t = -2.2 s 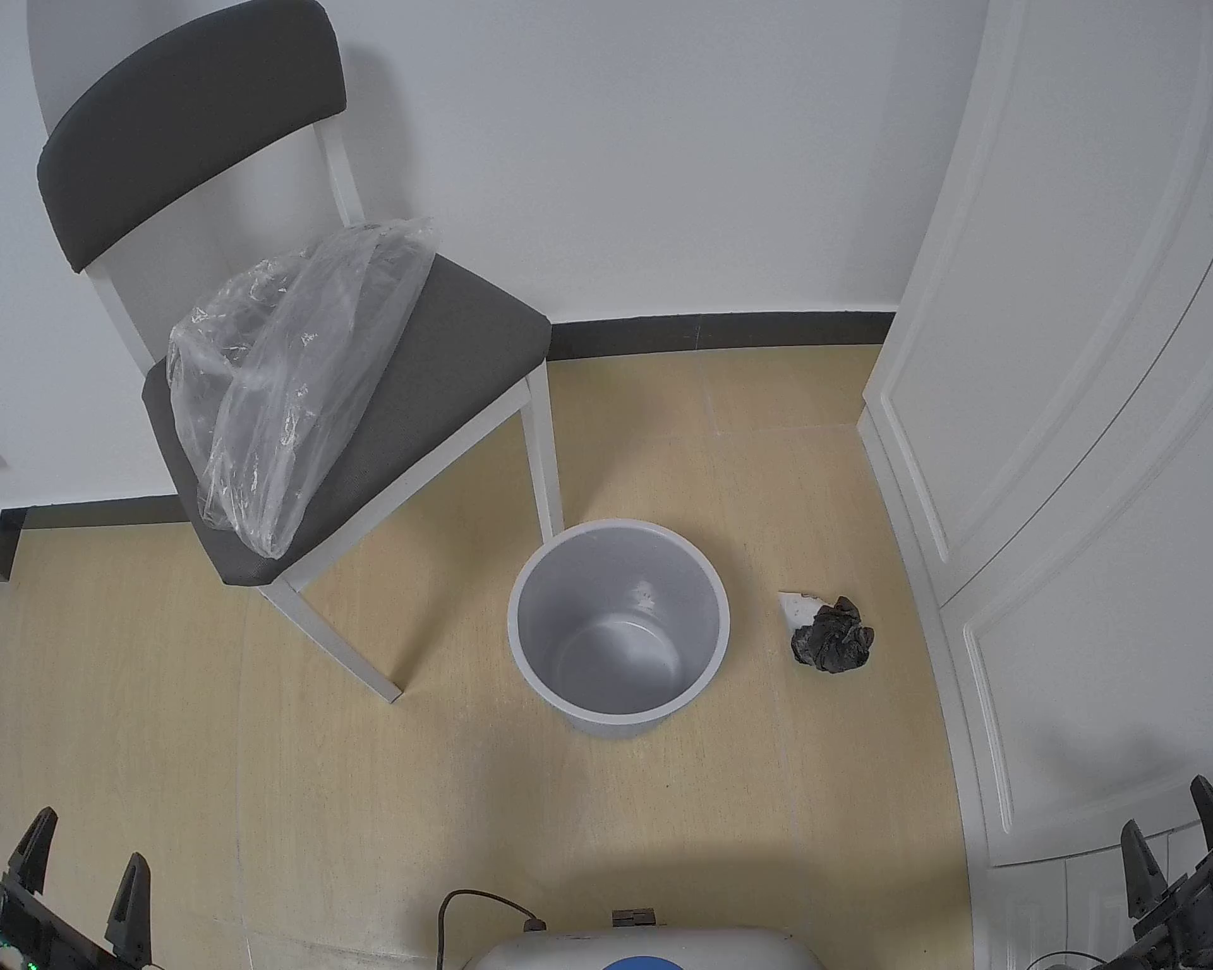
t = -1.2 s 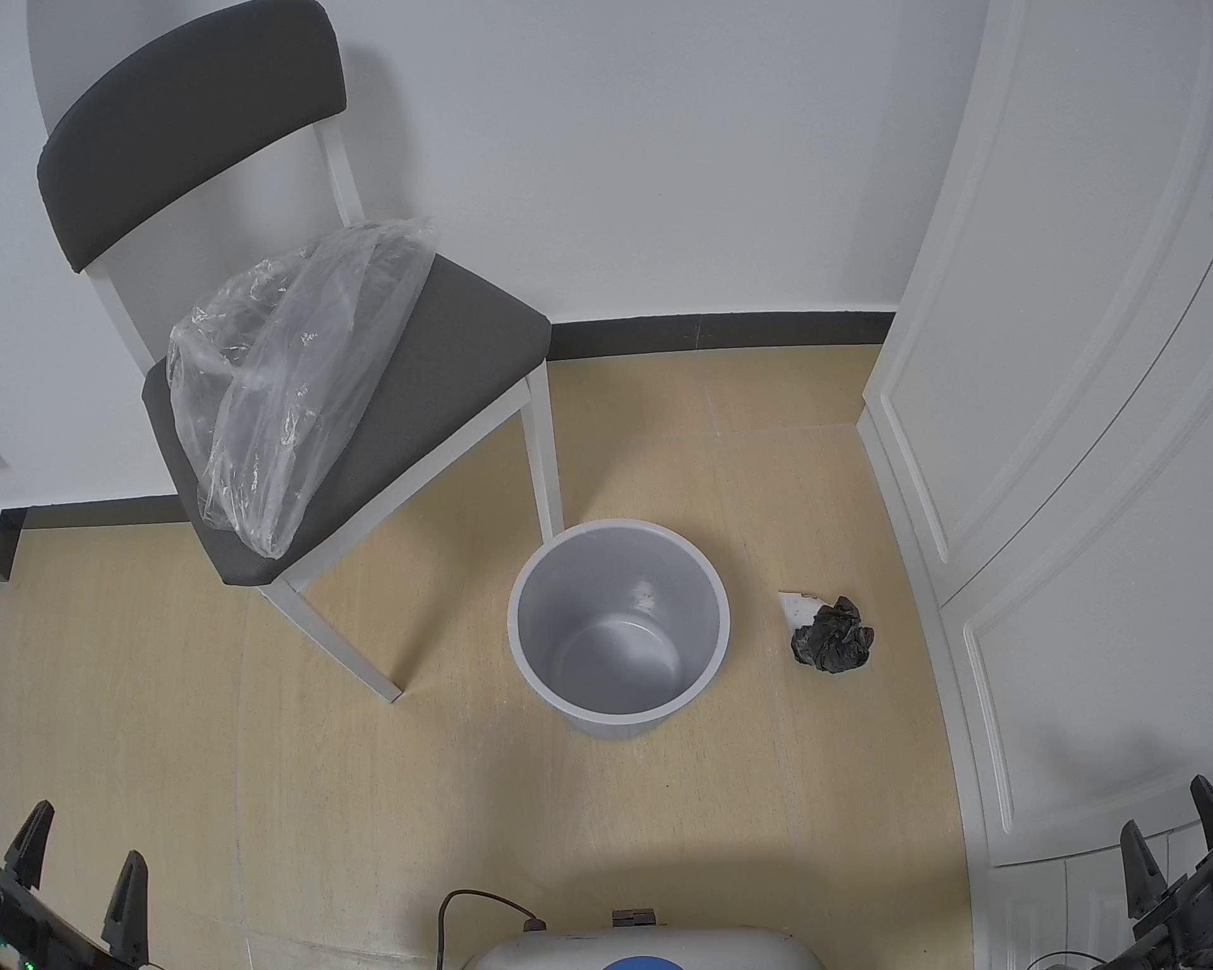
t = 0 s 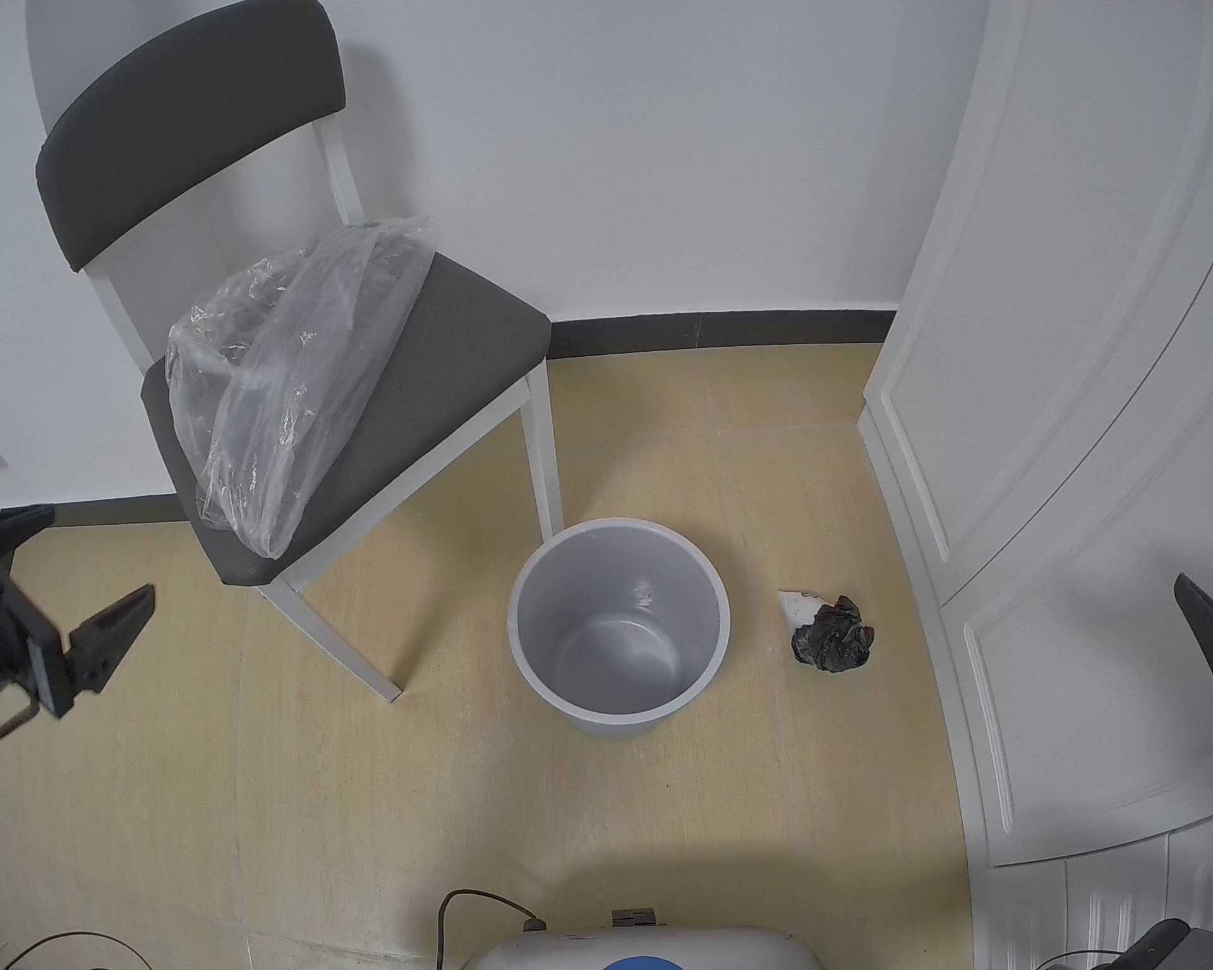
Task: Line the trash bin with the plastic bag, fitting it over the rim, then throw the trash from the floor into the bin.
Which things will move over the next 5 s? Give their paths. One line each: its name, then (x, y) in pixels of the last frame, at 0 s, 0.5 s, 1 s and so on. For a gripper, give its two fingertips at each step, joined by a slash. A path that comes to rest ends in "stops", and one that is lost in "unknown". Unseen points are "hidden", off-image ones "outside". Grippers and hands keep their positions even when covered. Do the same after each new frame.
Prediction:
clear plastic bag: (288, 368) (288, 368) (288, 366) (287, 365) (284, 354) (281, 346) (279, 345) (277, 343) (276, 343) (278, 333) (292, 322)
robot's left gripper: (55, 513)/(151, 592) (141, 453)/(242, 524) (189, 459)/(286, 528) (180, 468)/(274, 532) (122, 472)/(210, 532) (121, 448)/(206, 502) (133, 444)/(216, 495) (119, 444)/(200, 488) (146, 465)/(175, 481) (158, 448)/(163, 450) (211, 383)/(217, 383)
robot's right gripper: (1181, 580)/outside (1171, 558)/outside (1159, 574)/outside (1162, 574)/outside (1162, 574)/outside (1164, 572)/outside (1162, 575)/outside (1159, 578)/outside (1156, 582)/(1212, 547) (1157, 577)/(1212, 543) (1183, 547)/outside

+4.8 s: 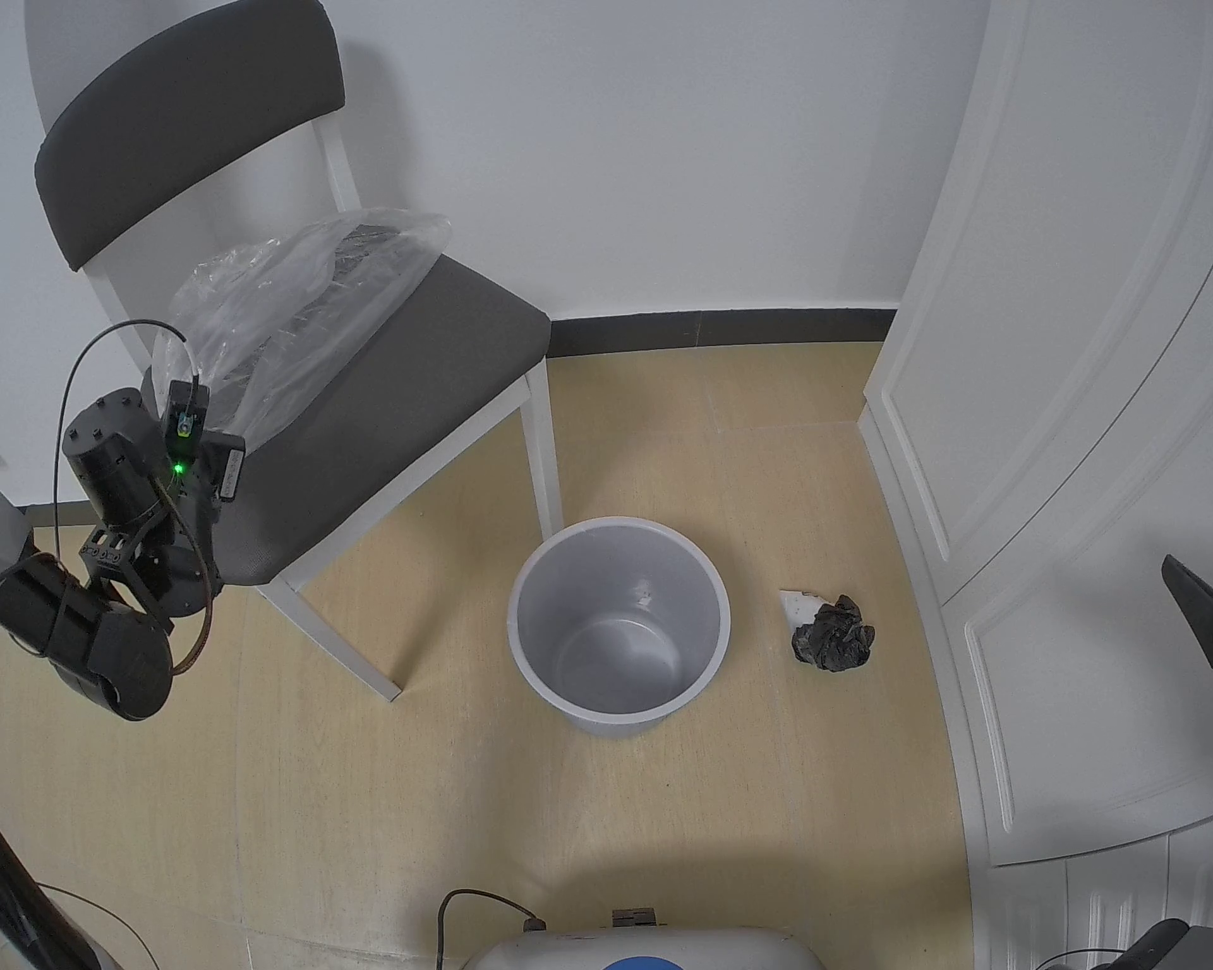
clear plastic bag: (281, 324) (309, 318) (354, 333) (417, 341) (529, 390) (591, 542) (605, 637) (589, 627) (573, 618) (560, 634) (553, 690)
robot's left gripper: (178, 409)/(183, 410) (281, 359)/(287, 358) (363, 319)/(370, 317) (421, 309)/(430, 307) (497, 354)/(508, 354) (526, 453)/(537, 458) (513, 501)/(523, 509) (509, 494)/(519, 501) (528, 559)/(539, 570) (528, 592)/(539, 605) (527, 587)/(537, 600)
robot's right gripper: (1169, 562)/outside (1187, 518)/outside (1151, 367)/(1201, 414) (1024, 376)/(1090, 421) (968, 435)/(1043, 466) (957, 453)/(1034, 480) (915, 525)/(997, 533) (875, 638)/(960, 608) (869, 435)/(948, 471) (799, 505)/(890, 524) (786, 755)/(874, 690)

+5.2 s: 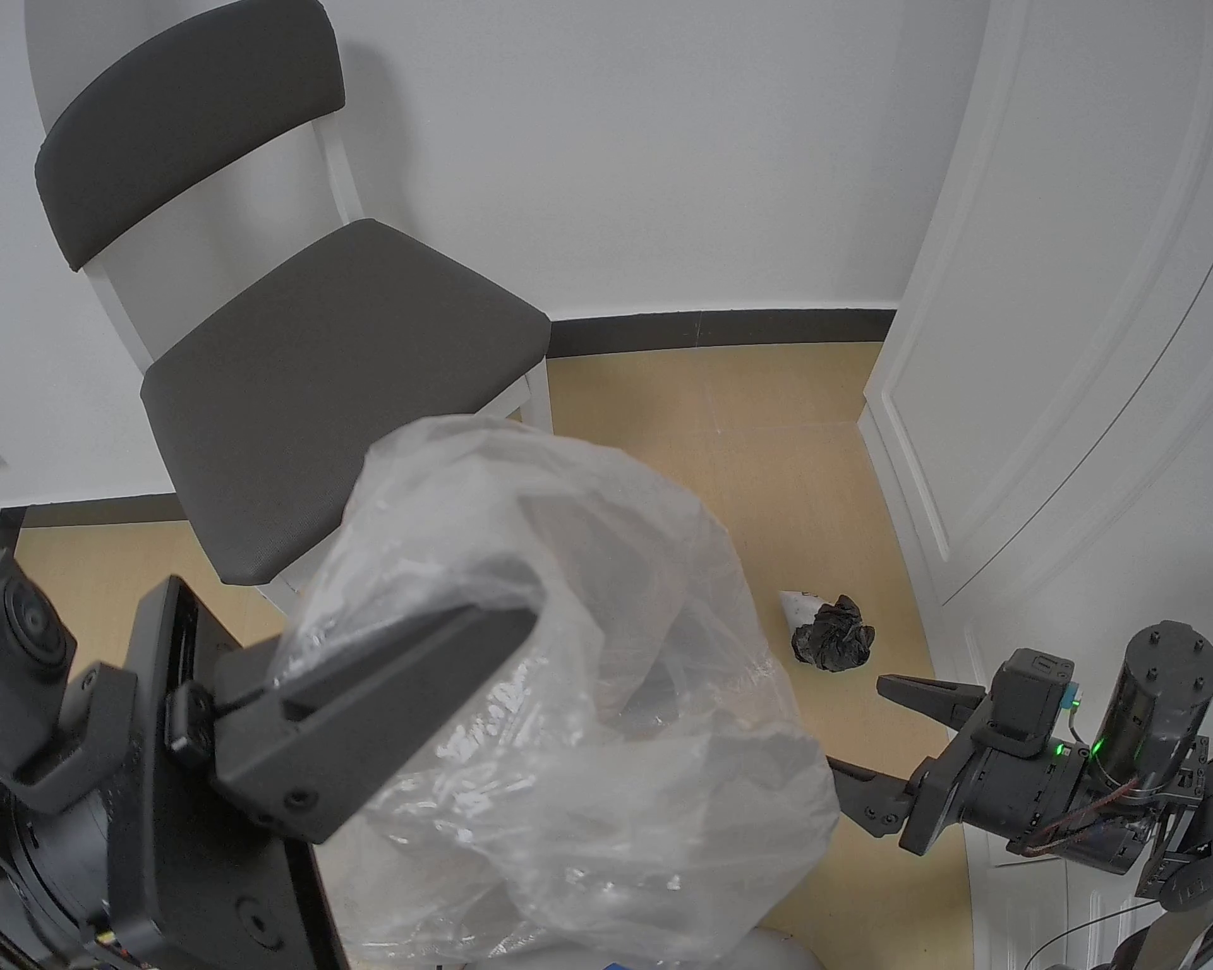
clear plastic bag: (550, 712) (578, 701) (602, 696) (569, 709) (547, 728) (533, 748) (527, 746) (507, 736) (476, 721) (488, 740) (522, 736)
robot's left gripper: (523, 584)/(534, 597) (534, 617)/(544, 632) (563, 599)/(573, 611) (515, 680)/(521, 703) (484, 765)/(487, 795) (476, 782)/(479, 813) (469, 779)/(472, 812) (465, 775)/(468, 807) (395, 786)/(393, 826) (430, 810)/(431, 849) (456, 819)/(458, 854)
robot's right gripper: (795, 754)/(880, 686) (815, 737)/(895, 656) (795, 836)/(871, 717) (803, 787)/(882, 689) (770, 738)/(855, 682) (775, 705)/(861, 662) (773, 704)/(859, 665) (747, 711)/(826, 690) (726, 738)/(800, 719) (730, 742)/(798, 722) (771, 727)/(775, 726)

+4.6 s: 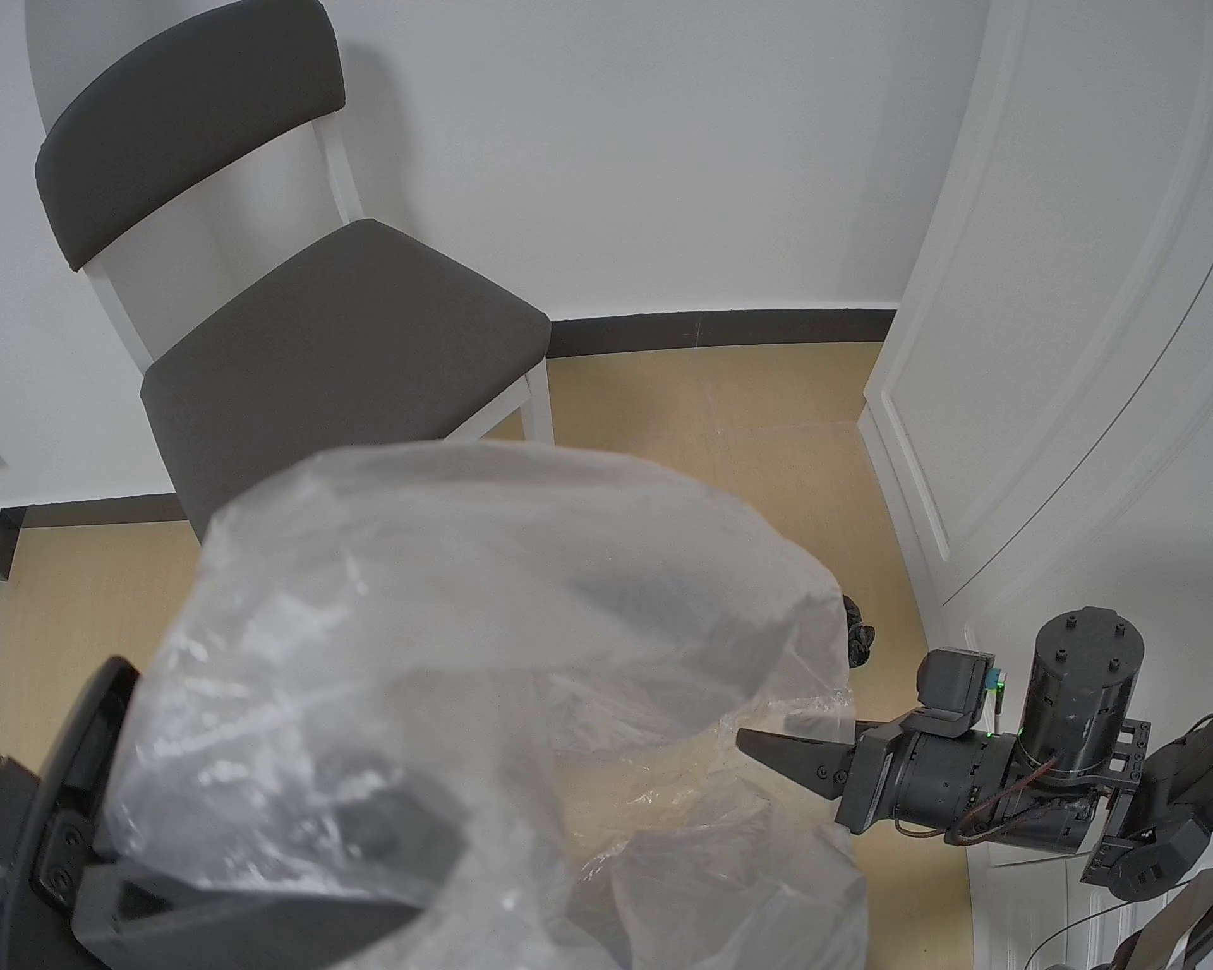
clear plastic bag: (493, 748) (529, 733) (677, 678) (702, 628) (686, 608) (660, 595) (634, 582) (627, 565) (631, 552) (641, 519) (646, 508)
robot's left gripper: (438, 817)/(438, 855) (466, 790)/(469, 821) (602, 695)/(610, 706) (529, 665)/(535, 669) (484, 649)/(490, 652) (464, 631)/(470, 634) (410, 592)/(416, 595) (375, 579)/(381, 582) (357, 566)/(363, 568) (356, 541)/(361, 543) (476, 520)/(483, 522)
robot's right gripper: (743, 739)/(790, 724) (778, 716)/(782, 715) (831, 595)/(835, 595) (879, 542)/(882, 542) (807, 546)/(811, 548) (762, 529)/(767, 529) (823, 559)/(828, 557) (879, 538)/(884, 536) (914, 521)/(919, 519) (931, 460)/(936, 458) (828, 445)/(833, 443)

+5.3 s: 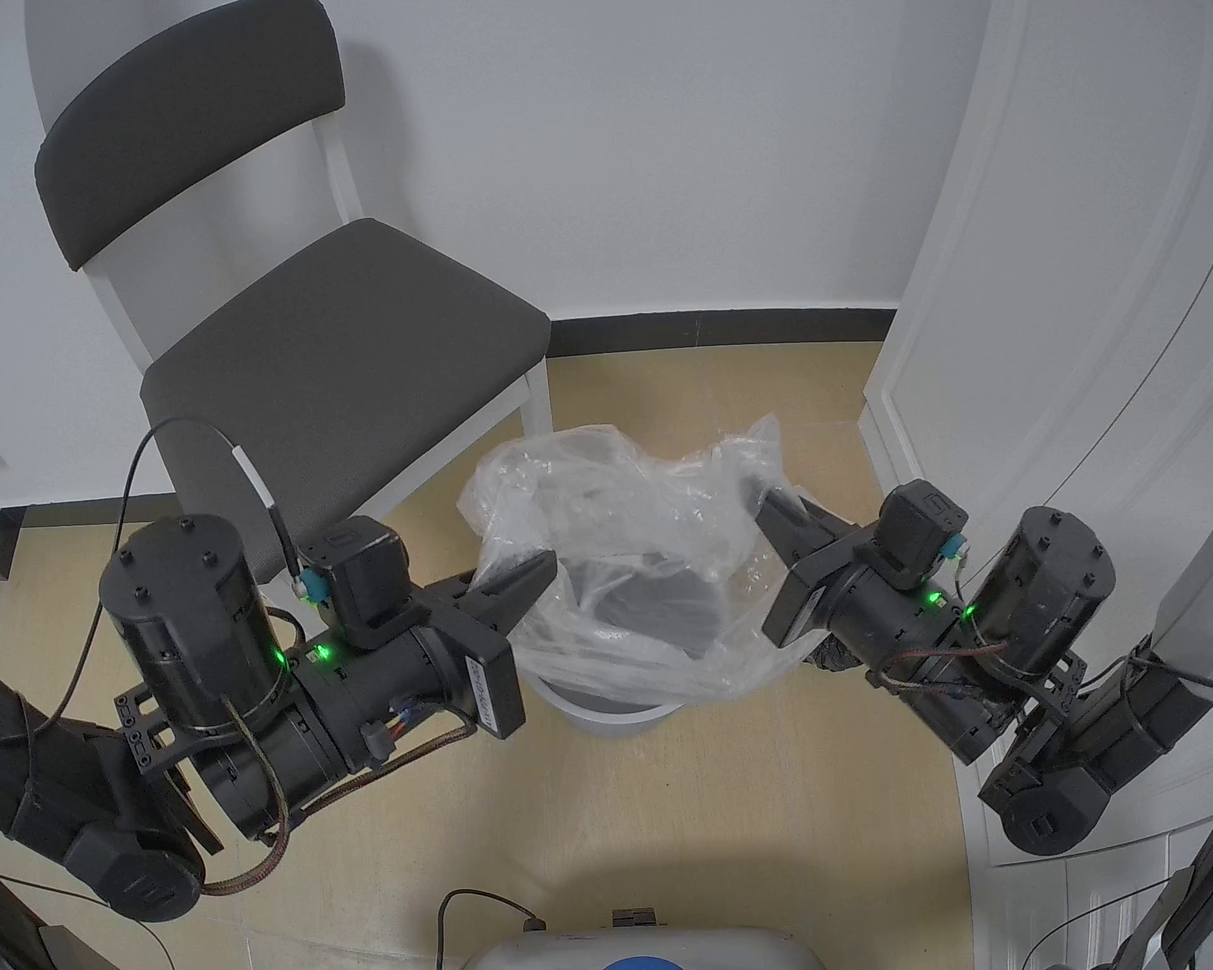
clear plastic bag: (648, 565) (643, 602) (628, 603) (613, 604) (599, 604) (621, 600) (648, 597) (660, 614) (652, 616) (647, 622) (648, 645)
robot's left gripper: (543, 561)/(550, 564) (585, 581)/(591, 583) (583, 620)/(589, 622) (543, 617)/(548, 618) (494, 590)/(498, 590) (516, 609)/(521, 609) (465, 659)/(470, 662) (510, 628)/(515, 629) (509, 620)/(514, 621) (473, 647)/(478, 649) (467, 691)/(472, 694)
robot's right gripper: (746, 489)/(752, 487) (690, 528)/(696, 526) (672, 577)/(677, 576) (654, 590)/(659, 590) (690, 525)/(694, 525) (722, 515)/(727, 516) (831, 497)/(835, 497) (840, 514)/(844, 514) (810, 514)/(815, 514) (842, 549)/(847, 548) (846, 584)/(851, 583)

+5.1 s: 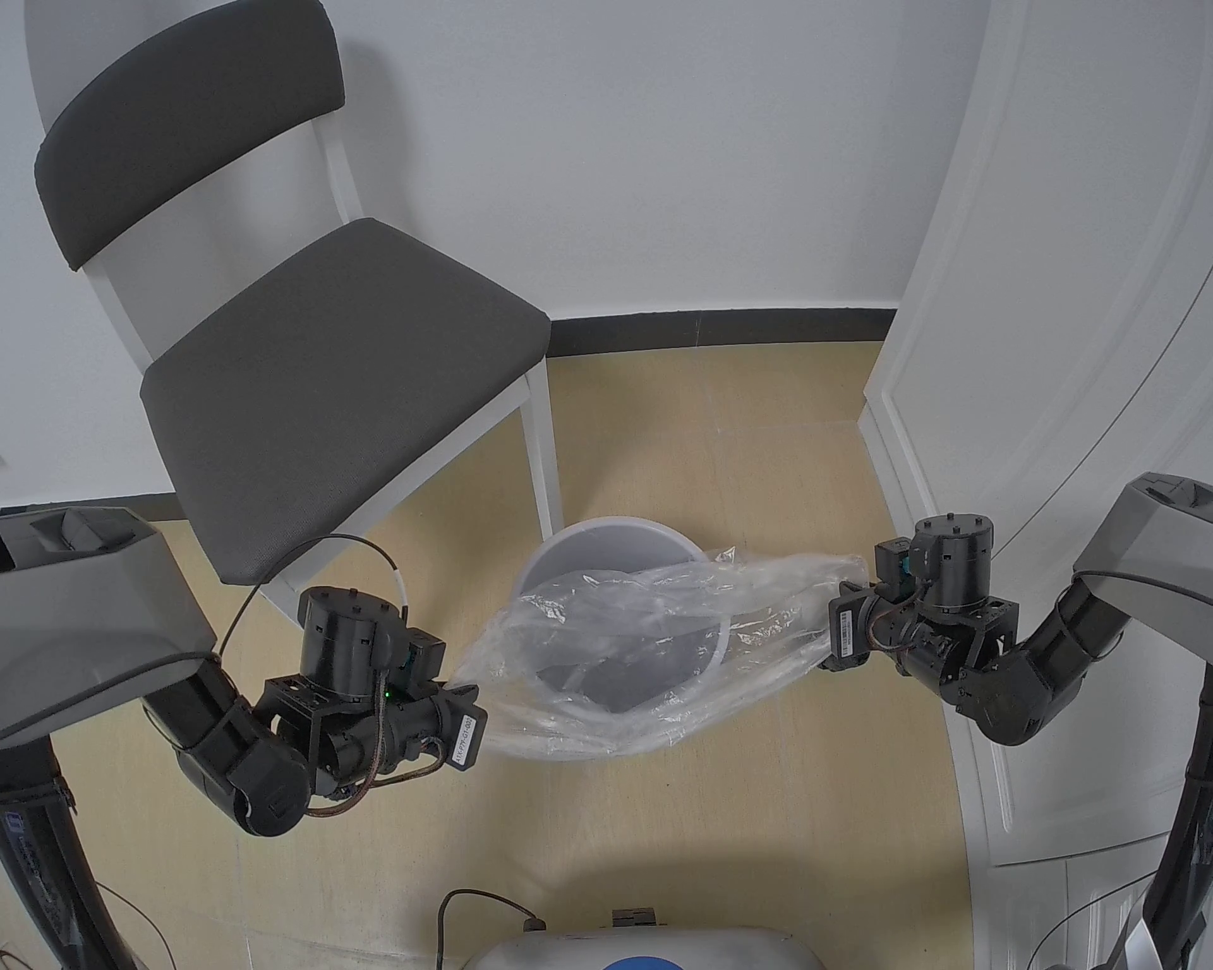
robot's left gripper: (469, 692)/(473, 694) (483, 656)/(488, 658) (479, 645)/(484, 647) (465, 681)/(470, 683) (468, 646)/(473, 648) (460, 628)/(465, 630) (472, 621)/(477, 622) (423, 622)/(509, 657) (388, 632)/(473, 684) (391, 647)/(471, 701) (439, 650)/(517, 706)
robot's right gripper: (845, 588)/(849, 587) (816, 578)/(821, 577) (809, 575)/(813, 574) (818, 628)/(822, 626) (796, 622)/(800, 620) (792, 628)/(819, 619) (790, 659)/(868, 614) (796, 605)/(879, 562) (764, 637)/(847, 589) (751, 656)/(834, 605) (740, 660)/(824, 609)

